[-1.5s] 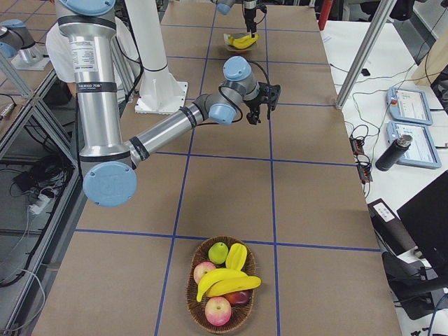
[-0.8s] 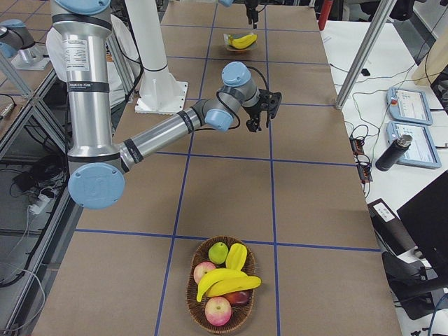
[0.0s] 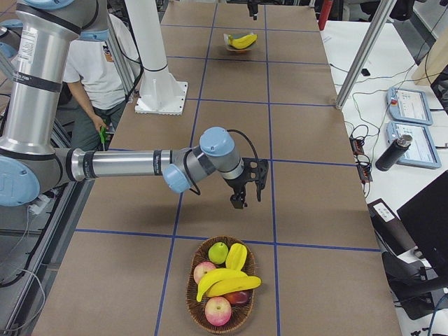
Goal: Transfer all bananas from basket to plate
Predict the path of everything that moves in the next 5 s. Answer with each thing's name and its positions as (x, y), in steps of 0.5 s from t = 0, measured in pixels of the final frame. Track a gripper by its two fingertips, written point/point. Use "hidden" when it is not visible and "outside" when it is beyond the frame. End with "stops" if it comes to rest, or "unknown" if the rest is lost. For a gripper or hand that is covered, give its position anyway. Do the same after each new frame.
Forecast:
curved yellow banana: (218, 279) (218, 279) (218, 279) (218, 279) (218, 279) (218, 279) (219, 279) (222, 280) (225, 276) (234, 260) (252, 224)
robot's right gripper: (250, 183)/(245, 205) (232, 223)/(232, 247) (212, 250)/(220, 272) (203, 260)/(216, 278) (204, 267)/(217, 280) (203, 270)/(216, 282) (203, 273)/(215, 283) (206, 276)/(216, 285) (211, 277)/(220, 285) (219, 260)/(228, 268) (237, 226)/(245, 234)

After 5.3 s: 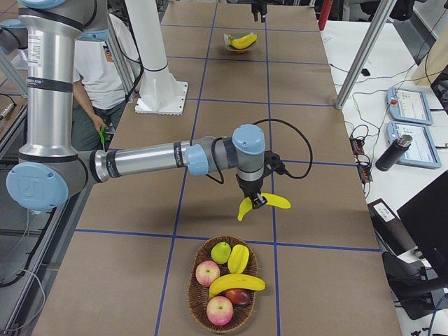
curved yellow banana: (263, 202) (264, 153) (264, 114) (259, 94) (258, 80) (258, 73) (257, 69) (257, 67) (258, 65) (259, 64) (261, 63)
robot's left gripper: (255, 22)/(261, 24) (258, 31)/(267, 31) (259, 46)/(270, 46) (259, 56)/(270, 56) (255, 61)/(267, 61) (254, 66)/(266, 64) (254, 67)/(267, 64) (256, 67)/(270, 62) (261, 68)/(275, 61) (261, 68)/(275, 61) (264, 68)/(272, 64)
robot's right gripper: (248, 196)/(255, 205) (258, 139)/(262, 148) (252, 103)/(255, 111) (244, 83)/(246, 91) (246, 73)/(248, 81) (245, 67)/(247, 75) (244, 62)/(247, 70) (246, 59)/(248, 67) (245, 57)/(247, 66) (247, 55)/(249, 64) (249, 55)/(251, 64)

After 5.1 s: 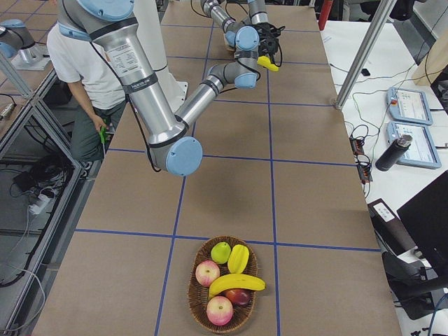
curved yellow banana: (261, 63) (257, 60) (253, 56) (251, 45) (252, 28) (250, 26) (247, 23) (243, 24) (239, 28) (235, 31) (236, 33)
robot's left gripper: (265, 68)/(271, 64) (264, 68)/(271, 64) (261, 64)/(268, 61) (257, 50)/(263, 47) (258, 32)/(263, 29) (254, 22)/(259, 20) (253, 21)/(258, 20) (244, 30)/(249, 29) (239, 30)/(243, 30) stops
robot's right gripper: (249, 55)/(251, 63) (249, 52)/(252, 65) (249, 50)/(252, 69) (250, 62)/(253, 82) (257, 78)/(258, 97) (259, 89)/(260, 109) (261, 94)/(261, 114) stops

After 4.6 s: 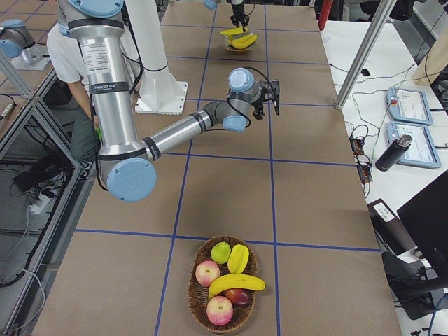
robot's left gripper: (238, 32)/(243, 33) (237, 32)/(242, 33) (237, 32)/(243, 33) (237, 23)/(247, 23) (241, 16)/(249, 16) stops
robot's right gripper: (263, 94)/(263, 114) (263, 94)/(263, 113) (262, 92)/(262, 112) (264, 101)/(263, 121) (261, 141)/(258, 162) (247, 192)/(245, 216) (233, 237)/(232, 261) (228, 262)/(230, 285) (228, 257)/(231, 279) (225, 265)/(230, 284) (226, 270)/(231, 288)

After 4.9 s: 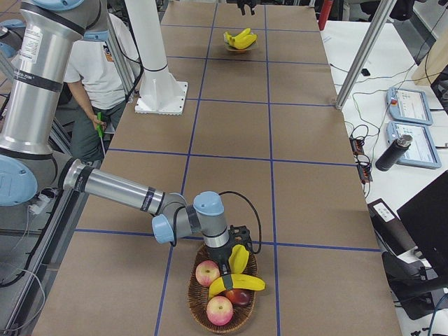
thick yellow banana: (236, 283) (236, 281) (236, 280) (241, 265) (253, 237) (264, 209) (264, 170) (260, 127) (256, 84) (254, 66) (254, 62)
robot's left gripper: (243, 16)/(251, 16) (242, 16)/(251, 16) (242, 15)/(251, 15) (242, 15)/(250, 15) (243, 16)/(251, 15) (253, 20)/(263, 18) (263, 25)/(274, 23) (264, 34)/(276, 32) (260, 40)/(272, 38) (255, 45)/(267, 42) (250, 54)/(260, 49)
robot's right gripper: (225, 269)/(230, 288) (227, 272)/(231, 289) (224, 277)/(226, 287) (231, 270)/(233, 280) (237, 254)/(241, 264) (251, 215)/(255, 225) (261, 158)/(265, 167) (256, 102)/(258, 110) (246, 71)/(247, 79) (247, 59)/(248, 67) (246, 56)/(247, 65)

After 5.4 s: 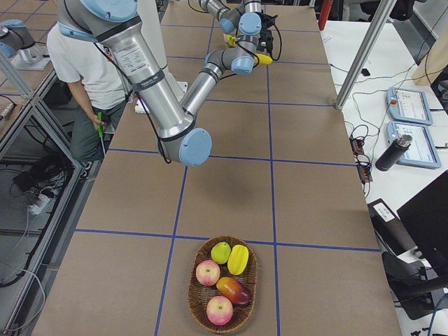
thick yellow banana: (253, 59) (252, 58) (251, 57) (249, 55) (247, 54) (246, 53) (256, 41) (253, 38) (247, 36) (243, 34) (240, 33)
robot's left gripper: (250, 58)/(261, 52) (252, 60)/(262, 54) (254, 61)/(263, 55) (255, 61)/(262, 57) (255, 61)/(260, 58) (253, 58)/(258, 54) (262, 46)/(267, 43) (260, 37)/(265, 36) (254, 35)/(259, 36) (249, 34)/(254, 36) (248, 33)/(251, 37)
robot's right gripper: (245, 54)/(246, 63) (244, 53)/(245, 61) (243, 52)/(244, 60) (242, 51)/(242, 60) (242, 49)/(243, 62) (244, 48)/(246, 67) (254, 67)/(254, 86) (261, 84)/(260, 104) (263, 94)/(261, 113) stops

